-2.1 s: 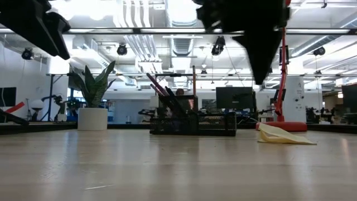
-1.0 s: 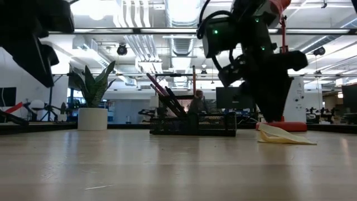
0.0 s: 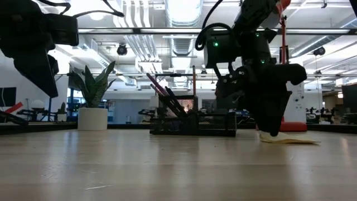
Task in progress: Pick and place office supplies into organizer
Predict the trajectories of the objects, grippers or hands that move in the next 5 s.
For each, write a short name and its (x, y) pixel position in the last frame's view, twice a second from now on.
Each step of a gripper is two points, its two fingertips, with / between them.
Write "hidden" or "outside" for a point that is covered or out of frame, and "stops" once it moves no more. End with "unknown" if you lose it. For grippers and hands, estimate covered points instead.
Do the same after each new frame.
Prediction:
yellow sticky note pad: (287, 138) (293, 140) (276, 137) (244, 133) (244, 133) (244, 133) (235, 133) (235, 134) (236, 133) (236, 133) (204, 95)
robot's left gripper: (55, 96)/(53, 89) (55, 96)/(52, 90) (56, 95)/(53, 89) (57, 95)/(52, 89) (57, 95)/(51, 90) (56, 95)/(51, 90) (57, 95)/(51, 89) (59, 96)/(54, 90) (60, 96)/(55, 91) (66, 97)/(60, 94) (68, 98)/(63, 95)
robot's right gripper: (274, 137)/(267, 138) (272, 140)/(271, 140) (257, 114)/(257, 114) (220, 81)/(220, 81) (262, 105)/(261, 105) (259, 131)/(254, 130) (252, 127)/(249, 130) (234, 133)/(236, 136) (236, 137)/(236, 138) (252, 138)/(252, 138) (215, 93)/(215, 93)

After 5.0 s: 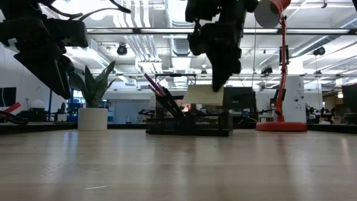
yellow sticky note pad: (204, 95) (206, 113) (208, 123) (209, 126) (210, 126) (214, 126) stops
robot's left gripper: (68, 98)/(63, 95) (79, 86)/(77, 82) (88, 76)/(89, 72) (93, 73)/(95, 69) (94, 73)/(95, 69) (100, 73)/(100, 69) (125, 44)/(129, 30) outside outside outside (96, 23)/(86, 6)
robot's right gripper: (215, 93)/(215, 93) (220, 104)/(220, 104) (216, 118)/(216, 118) (216, 119)/(218, 118) (227, 118)/(227, 117) (218, 103)/(219, 100) (231, 52)/(228, 52) outside outside (268, 0)/(264, 14) (286, 33)/(281, 47)

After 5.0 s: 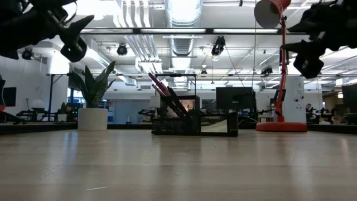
robot's left gripper: (96, 23)/(86, 6) (92, 33)/(86, 19) (95, 38)/(90, 25) (98, 47)/(94, 35) (99, 51)/(95, 39) stops
robot's right gripper: (286, 33)/(281, 47) (307, 29)/(298, 41) (304, 38)/(296, 49) stops

